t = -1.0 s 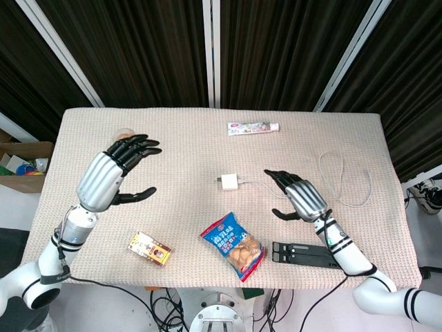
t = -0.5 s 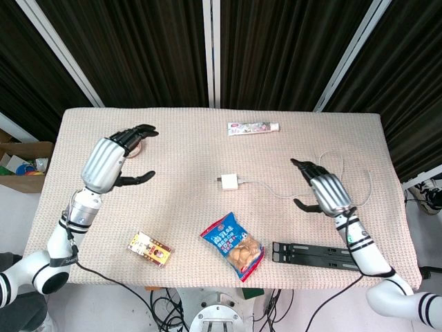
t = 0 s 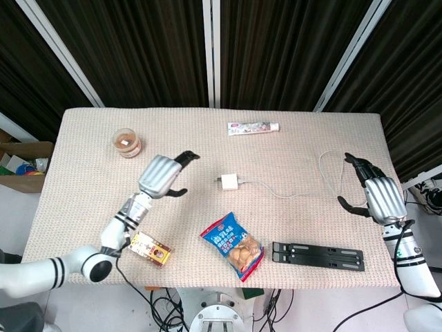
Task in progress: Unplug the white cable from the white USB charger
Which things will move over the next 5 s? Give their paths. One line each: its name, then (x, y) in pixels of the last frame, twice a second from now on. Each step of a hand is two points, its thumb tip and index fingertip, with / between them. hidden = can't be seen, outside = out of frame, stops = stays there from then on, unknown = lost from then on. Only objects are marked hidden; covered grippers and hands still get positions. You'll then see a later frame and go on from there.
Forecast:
white USB charger: (229, 182) (229, 182) (229, 178) (229, 178) (229, 177) (229, 176) (230, 172) (220, 170) (226, 170) (230, 170) (232, 170)
left robot hand: (186, 190)/(200, 157) (222, 199)/(238, 168) (225, 187)/(235, 160) (224, 189)/(230, 166) (227, 186)/(231, 168) (229, 185)/(231, 167) (230, 182)/(231, 164) (220, 180)/(220, 161) (226, 180)/(227, 161) (229, 181)/(231, 161) (231, 181)/(233, 161)
right robot hand: (338, 197)/(345, 154) (329, 199)/(332, 156) (327, 201)/(331, 158) (326, 201)/(329, 159) (327, 201)/(331, 160) (324, 202)/(327, 160) (302, 195)/(300, 163) (264, 186)/(263, 172) (247, 183)/(247, 169) (242, 179)/(243, 167) (242, 177)/(243, 167)

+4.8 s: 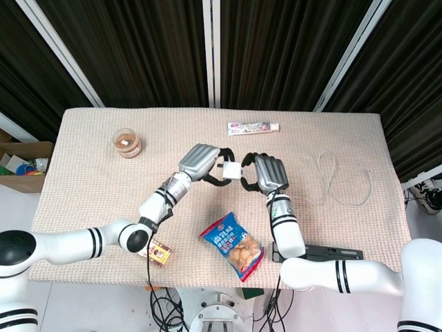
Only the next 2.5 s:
white USB charger: (231, 170) (232, 171) (227, 169) (211, 163) (195, 167) (187, 162)
white cable: (324, 183) (324, 183) (325, 183) (325, 185) (323, 192) (323, 193)
left robot hand: (231, 181)/(233, 161) (231, 181)/(234, 162) (227, 179)/(228, 160) (210, 172)/(211, 154) (191, 173)/(198, 147) (128, 165)/(132, 133)
right robot hand: (242, 178)/(242, 166) (242, 176)/(243, 168) (246, 176)/(247, 170) (253, 181)/(253, 175) (262, 181)/(267, 143) (331, 184)/(343, 143)

